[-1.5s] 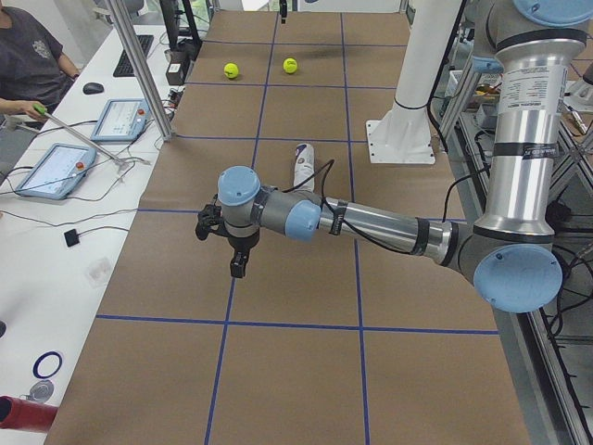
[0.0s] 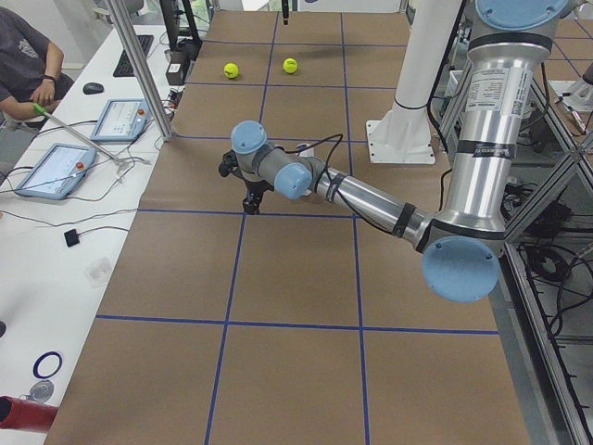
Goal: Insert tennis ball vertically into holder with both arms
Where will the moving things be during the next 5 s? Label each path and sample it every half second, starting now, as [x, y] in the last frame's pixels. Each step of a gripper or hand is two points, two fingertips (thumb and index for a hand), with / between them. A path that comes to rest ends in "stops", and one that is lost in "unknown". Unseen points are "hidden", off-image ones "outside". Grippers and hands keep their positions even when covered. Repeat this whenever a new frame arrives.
hand on the left: [39, 108]/[43, 113] [39, 104]/[43, 110] [39, 101]/[43, 107] [41, 102]/[45, 108] [43, 105]/[47, 110] [49, 105]/[52, 110] [51, 105]/[55, 110] [41, 106]/[45, 112] [31, 106]/[35, 113] stops
hand on the right: [31, 98]/[40, 104] [31, 101]/[37, 107] [30, 103]/[34, 111] [33, 104]/[36, 112] [37, 104]/[41, 112] [47, 101]/[51, 107] [52, 99]/[55, 104] [37, 101]/[39, 107] [22, 102]/[23, 110] stops
robot's left gripper: [257, 214]/[271, 192] [260, 161]/[279, 145] [270, 139]/[290, 127] [278, 145]/[300, 141] [288, 146]/[309, 144] [289, 146]/[310, 145] [293, 150]/[314, 149] [295, 151]/[316, 150] [295, 151]/[316, 149] [292, 151]/[313, 150] [289, 153]/[310, 152]

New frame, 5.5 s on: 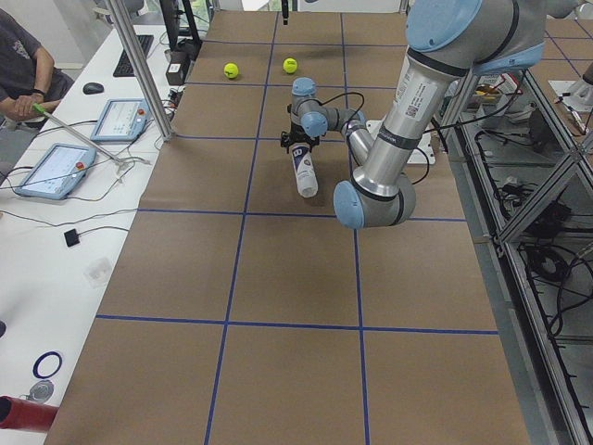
white tennis ball can: [304, 171] [303, 164] [302, 157] [297, 135] [292, 115] [285, 112] [280, 111] [284, 112] [287, 112] [291, 112] [294, 113]
hand on the left: [28, 107]/[32, 114] [28, 108]/[33, 114] [29, 108]/[33, 115] [29, 108]/[33, 115] [29, 108]/[34, 115] [30, 108]/[34, 114] [35, 107]/[39, 113] [54, 103]/[59, 107] stops
robot's left gripper: [290, 152]/[310, 152] [291, 153]/[308, 152] [291, 138]/[308, 138] [284, 104]/[302, 104] [269, 81]/[286, 77] [262, 85]/[277, 78] [267, 93]/[281, 86] [272, 96]/[286, 88] [275, 96]/[290, 89] [281, 95]/[297, 90] [288, 97]/[303, 92]
robot's right gripper: [287, 24]/[285, 16] [287, 24]/[285, 16] [287, 24]/[285, 16] [287, 24]/[286, 16] [288, 24]/[287, 17] [284, 32]/[284, 27] [285, 47]/[286, 41] [289, 58]/[290, 51] stops

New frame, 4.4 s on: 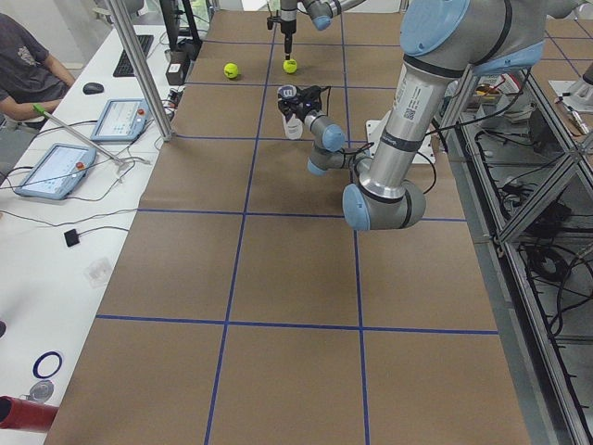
white tennis ball can: [290, 112] [293, 113] [297, 114] [299, 114] [300, 115] [301, 116] [302, 117] stops
yellow tennis ball: [290, 66] [290, 66] [290, 66] [290, 66] [290, 65] [290, 63] [291, 61] [292, 61] [295, 67] [298, 72] [301, 79]
robot's left gripper: [280, 94]/[296, 89] [287, 97]/[303, 92] [289, 96]/[304, 91] [289, 97]/[305, 92] [290, 98]/[306, 93] [292, 100]/[308, 94] [293, 101]/[309, 95] stops
robot's right gripper: [289, 60]/[290, 52] [290, 62]/[291, 54] [292, 68]/[292, 60] [292, 71]/[292, 62] [292, 70]/[293, 64] [294, 68]/[294, 61] [293, 66]/[294, 60] [292, 64]/[295, 61] [295, 69]/[300, 67] [297, 74]/[303, 72] [302, 83]/[308, 80]

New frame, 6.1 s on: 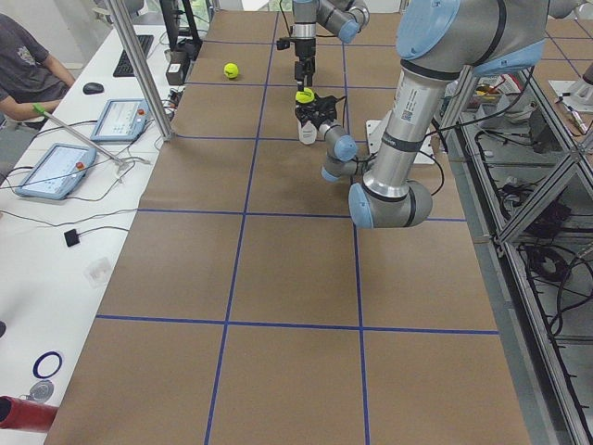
yellow tennis ball: [231, 70] [231, 70] [231, 70] [231, 70] [231, 70] [231, 70] [231, 70] [231, 70] [231, 70] [243, 68] [260, 65]
robot's right gripper: [303, 92]/[311, 87] [303, 90]/[311, 85] [296, 83]/[305, 79] [281, 69]/[290, 64] [259, 60]/[266, 52] [241, 62]/[247, 53] [229, 66]/[235, 56] [229, 71]/[235, 62] [232, 75]/[236, 66] [232, 74]/[235, 67] [245, 61]/[251, 55]

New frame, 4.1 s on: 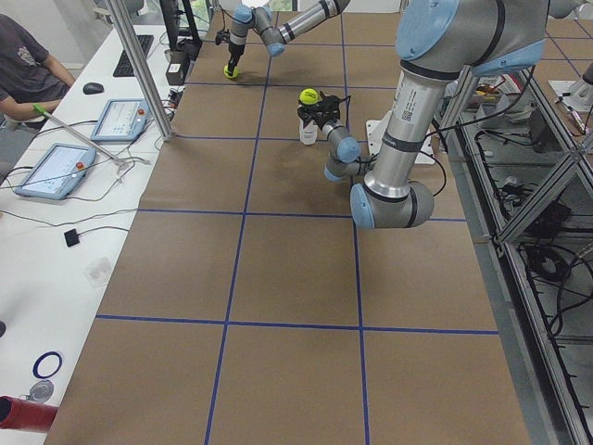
yellow tennis ball: [309, 97] [309, 97] [309, 97] [309, 97] [309, 97] [308, 104] [306, 126] [305, 133] stops
yellow tennis ball: [231, 70] [248, 67] [266, 64] [283, 63] [300, 71] [311, 78] [312, 85] [313, 88] [311, 89] [309, 92] [307, 94]
robot's right gripper: [232, 75]/[236, 68] [233, 71]/[237, 65] [255, 60]/[261, 54] [289, 67]/[296, 64] [307, 72]/[314, 69] [311, 81]/[318, 78] [312, 90]/[318, 86] [313, 91]/[319, 87] [312, 92]/[318, 88] [309, 94]/[315, 90] [306, 94]/[312, 89]

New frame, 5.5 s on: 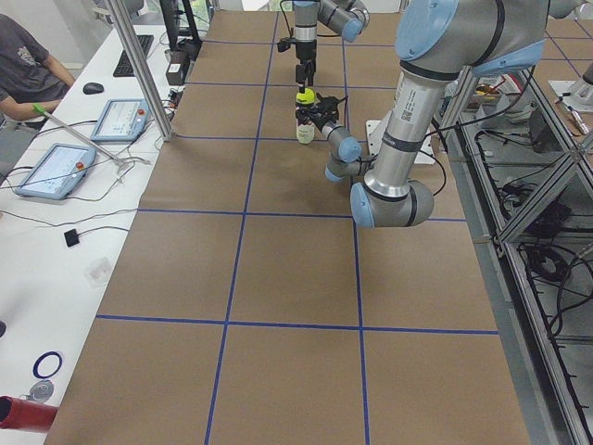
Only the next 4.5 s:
yellow tennis ball: [306, 96] [305, 96] [305, 96] hidden hidden hidden hidden hidden hidden [306, 121]
robot's left gripper: [298, 102]/[317, 94] [298, 103]/[317, 94] [298, 102]/[317, 94] [297, 107]/[317, 98] [294, 114]/[314, 103] [293, 113]/[312, 102] [283, 114]/[303, 104] [244, 137]/[261, 124] [196, 167]/[210, 152] [183, 212]/[193, 188]
robot's right gripper: [304, 94]/[312, 87] [300, 88]/[308, 82] [298, 85]/[306, 79] [296, 86]/[305, 81] [294, 98]/[303, 92] [288, 87]/[298, 84] [280, 74]/[291, 71] [264, 60]/[273, 56] [252, 52]/[258, 45] [254, 45]/[258, 36]

